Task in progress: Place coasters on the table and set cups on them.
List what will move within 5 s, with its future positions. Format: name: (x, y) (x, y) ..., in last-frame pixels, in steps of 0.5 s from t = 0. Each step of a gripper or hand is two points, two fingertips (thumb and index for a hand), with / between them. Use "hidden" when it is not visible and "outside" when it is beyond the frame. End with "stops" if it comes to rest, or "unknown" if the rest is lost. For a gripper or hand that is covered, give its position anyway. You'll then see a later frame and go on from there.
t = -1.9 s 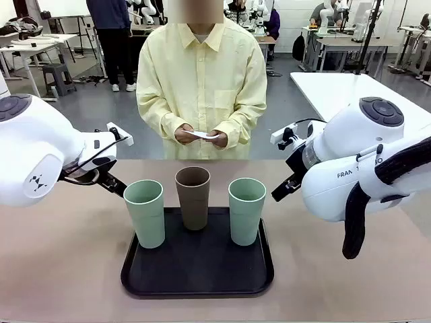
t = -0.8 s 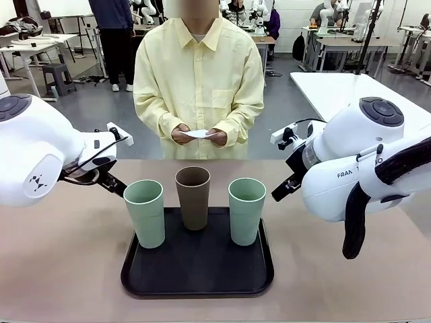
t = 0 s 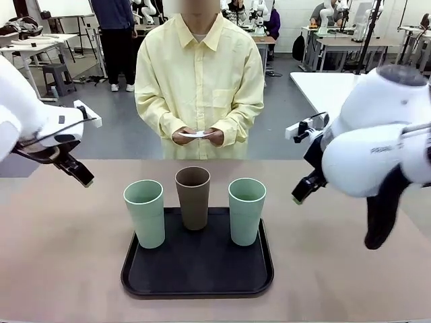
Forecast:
white paper coaster: (199, 135) (199, 135) (199, 135) (200, 135) (201, 135) (202, 136) (203, 137) (225, 141) (286, 166) (321, 186) (321, 189)
hand on the left: (195, 133)/(194, 138) (195, 133)/(195, 138) (191, 132)/(193, 138) (189, 133)/(193, 138) (189, 134)/(193, 139) (190, 134)/(194, 139) (189, 135)/(193, 140) (188, 136)/(193, 140) (186, 136)/(191, 141) stops
hand on the right: (205, 133)/(203, 138) (205, 133)/(203, 138) (206, 133)/(205, 138) (206, 133)/(206, 138) (208, 133)/(207, 138) (210, 134)/(209, 138) (211, 134)/(210, 140) (235, 137)/(232, 144) (293, 160)/(295, 160) (323, 179)/(334, 175) (293, 170)/(301, 169)
robot's left gripper: (89, 185)/(66, 167) (72, 208)/(46, 192) (76, 195)/(50, 185) (38, 145)/(41, 162) (9, 149)/(25, 182) (4, 146)/(12, 181) stops
robot's right gripper: (321, 185)/(298, 201) (368, 195)/(337, 217) (367, 191)/(335, 208) (395, 177)/(384, 160) (403, 185)/(410, 154) (419, 197)/(420, 167) stops

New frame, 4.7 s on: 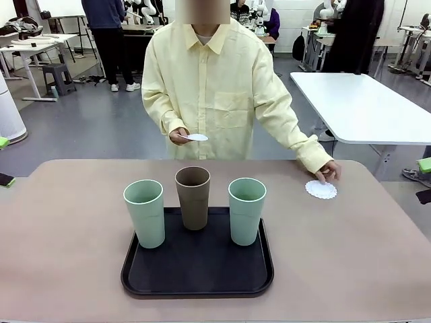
white paper coaster: (195, 137) (191, 135) (187, 133) (186, 132) (191, 132) (199, 132) (203, 134) stops
white paper coaster: (195, 137) (191, 135) (187, 133) (186, 132) (191, 132) (199, 132) (203, 134) stops
hand on the left: (186, 135)/(191, 140) (183, 133)/(189, 138) (180, 132)/(187, 137) (178, 131)/(186, 136) (182, 131)/(190, 136) (190, 131)/(197, 136) (195, 133)/(199, 138) stops
hand on the right: (323, 182)/(336, 178) (274, 162)/(278, 163) (224, 142)/(221, 147) (194, 131)/(187, 137) (199, 131)/(191, 136) (206, 130)/(199, 136) (208, 132)/(203, 137) stops
robot's right gripper: (419, 198)/(419, 168) (419, 198)/(419, 168) (419, 198)/(419, 168) (401, 179)/(397, 163) (346, 166)/(336, 178) (314, 172)/(303, 189) (315, 169)/(303, 186) (300, 172)/(302, 194) (305, 168)/(308, 187) (304, 170)/(308, 188) (297, 179)/(304, 200)

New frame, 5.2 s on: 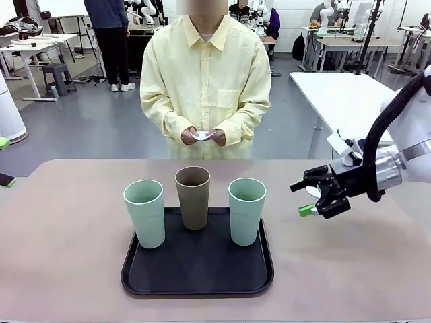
light green cup: (246, 211) (246, 211) (246, 211) (246, 211) (246, 211) (243, 211) (240, 210) (239, 209) (238, 209) (252, 185) (266, 161)
robot's right gripper: (291, 189)/(299, 211) (279, 189)/(284, 209) (269, 196)/(274, 217) (263, 198)/(269, 220) (255, 203)/(262, 225) (246, 206)/(254, 228) (239, 207)/(245, 229) (231, 210)/(236, 225) (232, 208)/(237, 227) (248, 176)/(252, 195) (266, 149)/(268, 167)

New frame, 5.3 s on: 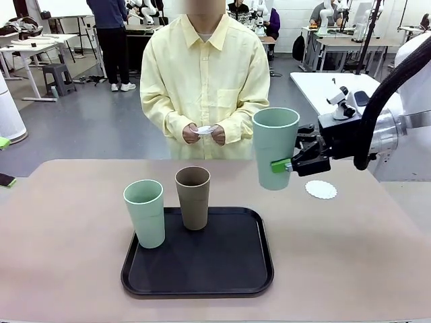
light green cup: (275, 147) (329, 111) (371, 83) (363, 94) (355, 107) (347, 126) (338, 146) (330, 157) (326, 160) (325, 163) (325, 165)
robot's right gripper: (275, 145)/(277, 163) (365, 96)/(361, 108) (367, 87)/(361, 97) (368, 88)/(361, 97) (355, 96)/(353, 106) (339, 130)/(341, 142) (331, 151)/(334, 163) (323, 157)/(326, 169) (320, 161)/(324, 172) (319, 164)/(322, 175) (319, 167)/(322, 178)

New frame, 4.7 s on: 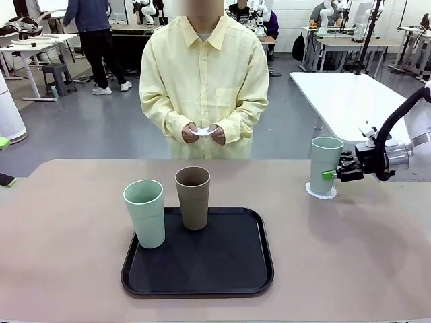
robot's right gripper: (319, 165)/(322, 176) (319, 167)/(323, 178) (320, 169)/(325, 182) (323, 172)/(328, 185) (329, 176)/(335, 189) (362, 162)/(363, 176) (393, 141)/(380, 155) (396, 121)/(372, 135) (397, 121)/(373, 135) (396, 121)/(373, 135) outside/(419, 129)

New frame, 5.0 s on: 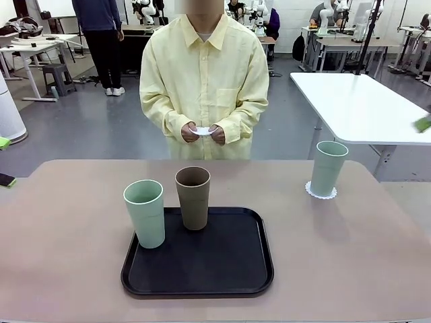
white paper coaster: (203, 131) (203, 131) (203, 131) (202, 132) (189, 137) (129, 162) (80, 184) (76, 193) stops
white paper coaster: (204, 131) (204, 131) (204, 131) (204, 132) (204, 131) (202, 122) (202, 116) (203, 120) (198, 124) (190, 128) (187, 129)
hand on the left: (196, 130)/(199, 137) (196, 130)/(199, 137) (196, 130)/(199, 137) (194, 130)/(198, 137) (182, 135)/(184, 140) (124, 157)/(119, 158) (76, 178)/(66, 176) (94, 172)/(87, 174) (146, 139)/(145, 148) (178, 132)/(178, 137) (184, 131)/(183, 135)
hand on the right: (209, 129)/(211, 135) (209, 129)/(211, 135) (209, 129)/(211, 135) (210, 130)/(210, 136) (209, 129)/(209, 134) (206, 121)/(201, 125) (204, 115)/(196, 119) (205, 118)/(197, 123) (202, 122)/(194, 127) (193, 129)/(188, 132) (190, 131)/(186, 134)
robot's right gripper: outside/(419, 129) outside outside outside stops

